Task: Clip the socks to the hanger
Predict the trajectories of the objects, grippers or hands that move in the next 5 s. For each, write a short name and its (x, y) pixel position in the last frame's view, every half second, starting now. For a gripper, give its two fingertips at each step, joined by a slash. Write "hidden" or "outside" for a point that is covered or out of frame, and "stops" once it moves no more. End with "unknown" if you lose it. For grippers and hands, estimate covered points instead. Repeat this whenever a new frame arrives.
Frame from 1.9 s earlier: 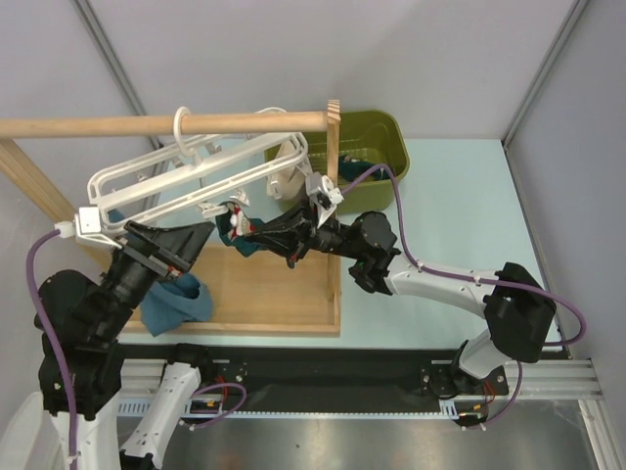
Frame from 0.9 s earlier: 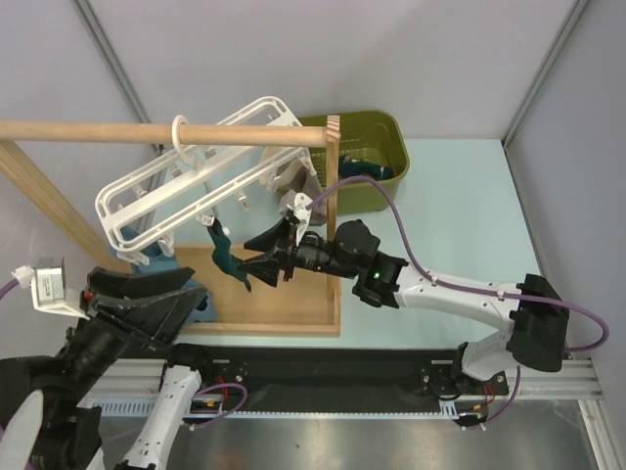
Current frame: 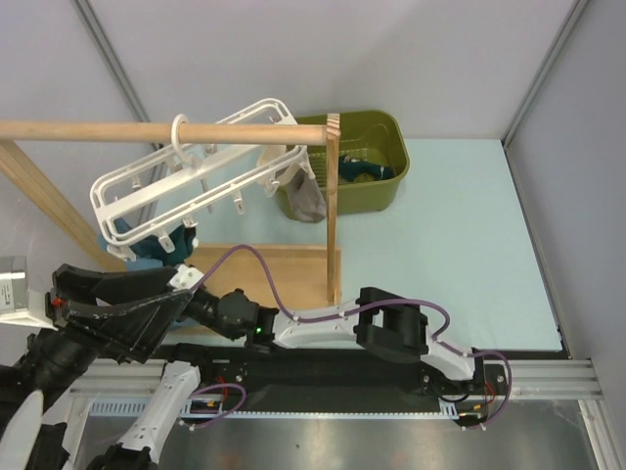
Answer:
white clip hanger: (201, 178) (214, 176) (210, 174) (208, 174) (204, 173) (207, 174) (208, 174) (211, 172) (205, 177) (210, 173) (218, 168)
dark green patterned sock: (177, 244) (206, 250) (216, 262) (237, 254) (218, 238) (241, 265) (220, 251) (240, 259) (230, 269) (223, 255) (229, 261)
robot's left gripper: (173, 268)/(187, 289) (224, 248)/(229, 255) (221, 237)/(225, 244) (204, 254)/(205, 267) (205, 258)/(207, 272) (207, 260)/(208, 276) (215, 254)/(216, 266) (215, 224)/(219, 230) (223, 200)/(228, 206) (237, 221)/(244, 224) (242, 208)/(256, 213)
robot's right gripper: (143, 291)/(158, 271) (188, 300)/(210, 272) (238, 299)/(261, 270) (240, 240)/(269, 212) (230, 221)/(252, 203) (242, 202)/(258, 190) (243, 198)/(249, 193) (245, 209)/(250, 203) (252, 213)/(257, 208) (256, 209)/(262, 205) (255, 214)/(260, 210)

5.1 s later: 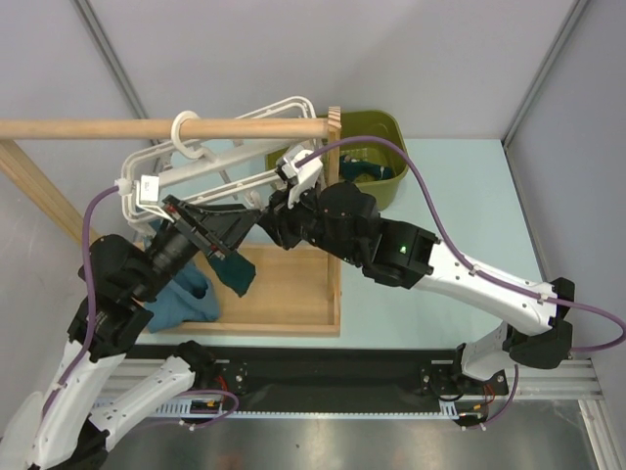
white clip hanger: (220, 166) (224, 169) (226, 170) (225, 173) (216, 176) (214, 177) (209, 178) (201, 179) (197, 178) stops
dark green patterned sock: (231, 264) (228, 251) (232, 258) (228, 253) (224, 259) (224, 257) (213, 266) (214, 262) (213, 256) (210, 259) (217, 255)
dark green patterned sock: (364, 169) (364, 169) (364, 169) (364, 169) (364, 169) (364, 169) (364, 169) (363, 169) (361, 167) (363, 161) (373, 122)
robot's left gripper: (242, 205)/(257, 209) (245, 204)/(255, 204) (247, 202)/(253, 202) (251, 201)/(251, 201) (250, 199)/(250, 199) (247, 205)/(248, 205) (245, 208)/(245, 208) (240, 208)/(240, 208) (238, 204)/(238, 204) stops
robot's right gripper: (255, 217)/(260, 212) (252, 223)/(257, 219) (251, 227)/(256, 223) (252, 230)/(259, 223) (278, 276)/(307, 244) (383, 244)/(417, 239) (378, 177)/(409, 183) (349, 138)/(376, 142) (346, 162)/(369, 165) (357, 159)/(357, 159) (372, 112)/(372, 112)

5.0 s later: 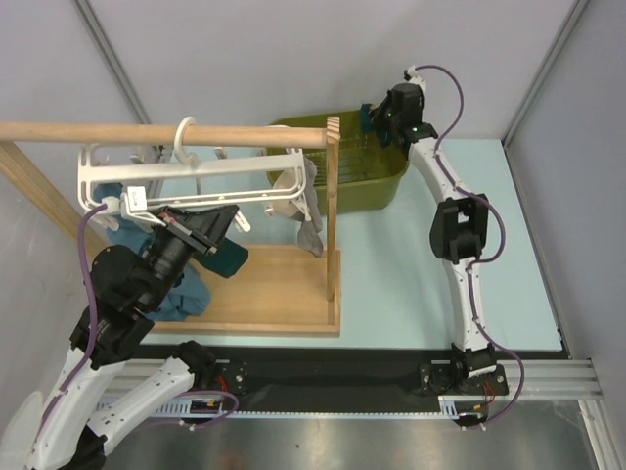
dark green patterned sock: (218, 254) (210, 266) (214, 261) (210, 262) (216, 260) (215, 259) (213, 259) (215, 253) (201, 266) (214, 259) (210, 261)
dark green patterned sock: (375, 122) (360, 115) (362, 108) (365, 112) (369, 138) (361, 166) (364, 167) (364, 167) (357, 152) (372, 136) (356, 145)
robot's left gripper: (234, 206)/(234, 206) (231, 209)/(231, 209) (226, 216)/(226, 216) (226, 216)/(227, 216) (230, 213)/(230, 213) (233, 207)/(233, 207) (234, 205)/(234, 205) (234, 204)/(234, 204) (231, 208)/(231, 208) stops
robot's right gripper: (372, 114)/(372, 114) (356, 108)/(356, 108) (360, 97)/(360, 97) (363, 100)/(363, 101) (365, 136)/(366, 137) (352, 139)/(373, 147) (359, 148)/(377, 154) (354, 156)/(368, 160) (359, 135)/(359, 135) (378, 118)/(378, 118) (358, 126)/(358, 126)

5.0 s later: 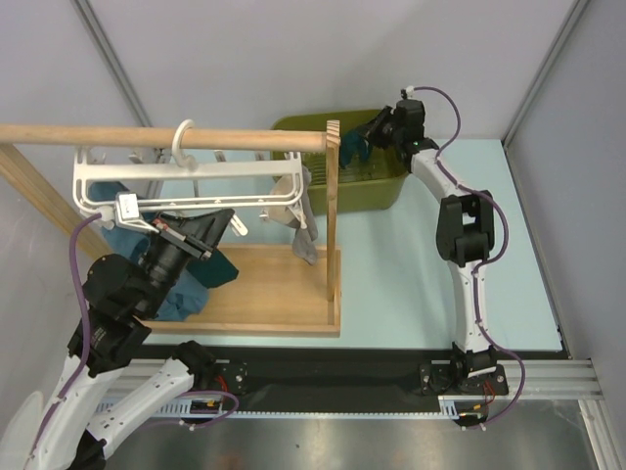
dark green patterned sock: (355, 146) (365, 158) (365, 162) (364, 162) (361, 164) (359, 164) (363, 152) (368, 136) (361, 138) (390, 150) (385, 216)
robot's right gripper: (359, 129)/(359, 129) (369, 143)/(380, 147) (350, 140)/(375, 140) (343, 140)/(365, 138) (345, 157)/(363, 155) (353, 162)/(355, 161) (363, 135)/(363, 135) (367, 129)/(367, 129) (370, 110)/(370, 110) (401, 135)/(401, 135) (401, 202)/(401, 202)

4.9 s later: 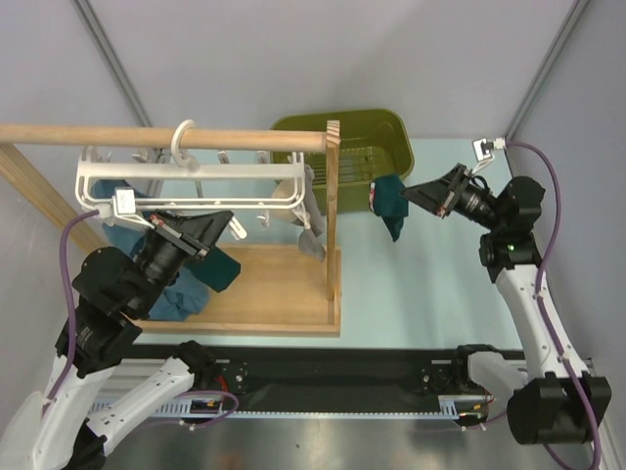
white clip hanger: (192, 179) (195, 181) (202, 186) (208, 189) stops
dark green patterned sock: (389, 204) (358, 294) (318, 293) (288, 279) (274, 273) (270, 268) (266, 264) (263, 264) (259, 267) stops
robot's right gripper: (400, 190)/(400, 190) (373, 274)/(373, 274) (320, 292)/(320, 292) (300, 267)/(300, 267) (287, 261)/(287, 261) (284, 257)/(284, 257) (280, 252)/(280, 252) (275, 250)/(275, 250) (269, 259)/(269, 259) stops

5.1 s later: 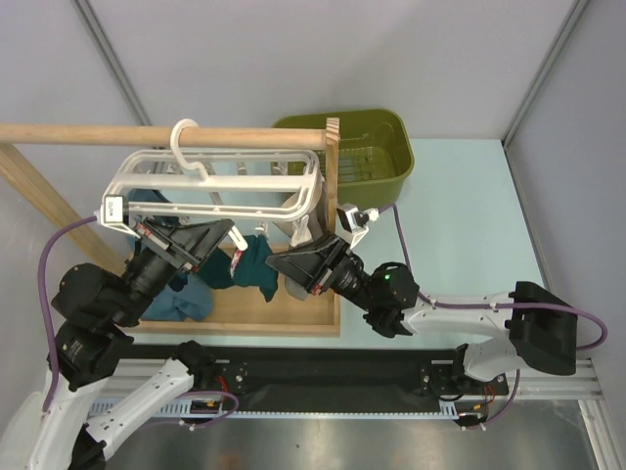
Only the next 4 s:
dark green patterned sock: (211, 265) (214, 270) (214, 257) (213, 256) (215, 252) (218, 256) (215, 247) (215, 258) (208, 258)
dark green patterned sock: (254, 265) (252, 262) (254, 254) (245, 245) (244, 237) (252, 249) (248, 240) (257, 242) (244, 245)
robot's left gripper: (229, 222)/(229, 222) (229, 228)/(229, 223) (221, 240)/(222, 233) (205, 260)/(210, 256) (198, 269)/(208, 271) (236, 284)/(250, 289) (270, 295)/(284, 300) (283, 285)/(279, 299) (284, 287)/(278, 300)
robot's right gripper: (266, 257)/(266, 257) (264, 254)/(264, 254) (267, 249)/(264, 246) (260, 255)/(263, 249) (273, 281)/(289, 270) (341, 298)/(363, 290) (364, 290)/(379, 286) (380, 277)/(392, 279) (378, 284)/(392, 290)

